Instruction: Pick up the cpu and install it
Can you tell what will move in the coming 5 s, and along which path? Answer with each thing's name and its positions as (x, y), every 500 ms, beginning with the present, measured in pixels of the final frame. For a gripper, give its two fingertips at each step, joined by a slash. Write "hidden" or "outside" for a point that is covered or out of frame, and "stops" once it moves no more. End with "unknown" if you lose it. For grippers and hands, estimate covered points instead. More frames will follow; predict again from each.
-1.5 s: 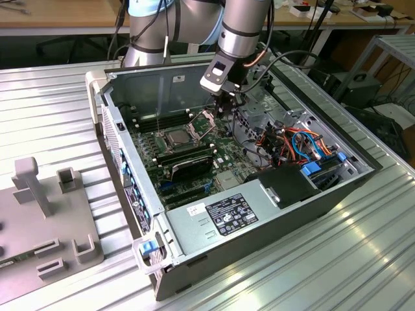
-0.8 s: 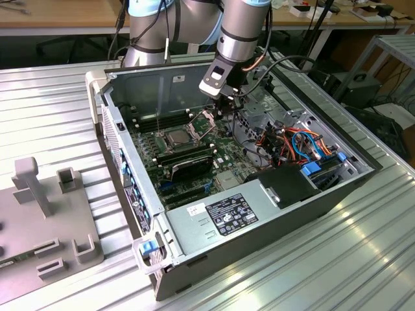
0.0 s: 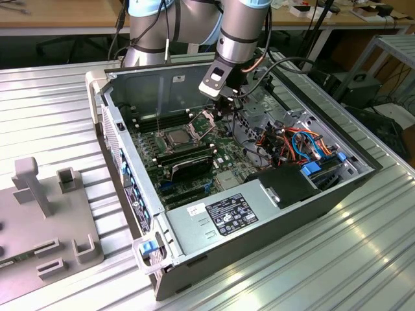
metal CPU socket retention bracket: (202, 125) (201, 125) (201, 125) (201, 125) (200, 124) (197, 124) (195, 124) (187, 129) (178, 137) stops
gripper: (218, 118)/(218, 118) (217, 118)/(217, 118) (215, 119)/(215, 119) (215, 119)/(215, 119) (214, 119)/(214, 119) (208, 120)/(208, 120) (204, 121)/(203, 121) (198, 123)/(198, 122) (193, 124)/(193, 124) (188, 125)/(188, 125) (187, 125)/(187, 125)

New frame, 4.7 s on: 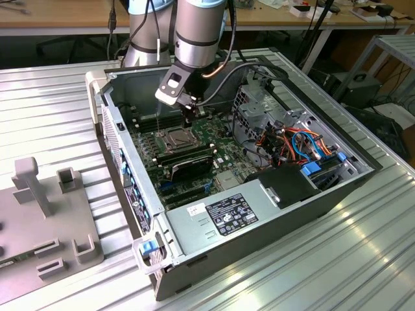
gripper: (187, 125)/(187, 125) (187, 125)/(187, 125) (187, 125)/(187, 125) (186, 125)/(186, 125) (176, 132)/(176, 131) stops

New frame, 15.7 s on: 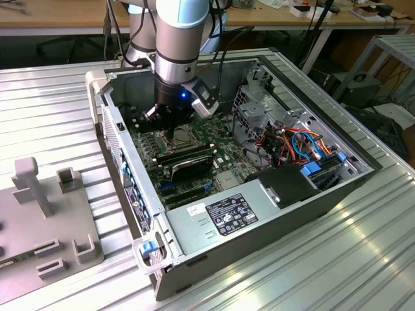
gripper: (169, 136)/(169, 136) (170, 134)/(169, 135) (171, 134)/(171, 134) (173, 133)/(173, 134) (174, 133)/(173, 133) (174, 133)/(173, 133) (175, 133)/(175, 133) (178, 132)/(178, 132) stops

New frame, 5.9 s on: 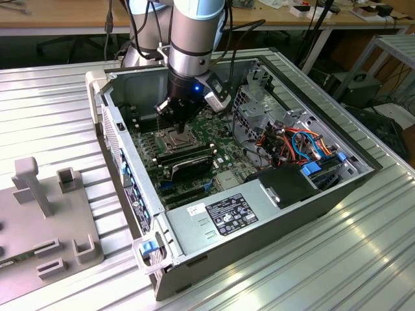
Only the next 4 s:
gripper: (180, 130)/(180, 130) (180, 129)/(180, 129) (180, 129)/(180, 129) (180, 129)/(180, 129) (178, 129)/(178, 129) (174, 130)/(174, 130) (168, 132)/(168, 132) (163, 134)/(163, 134) (162, 134)/(162, 134)

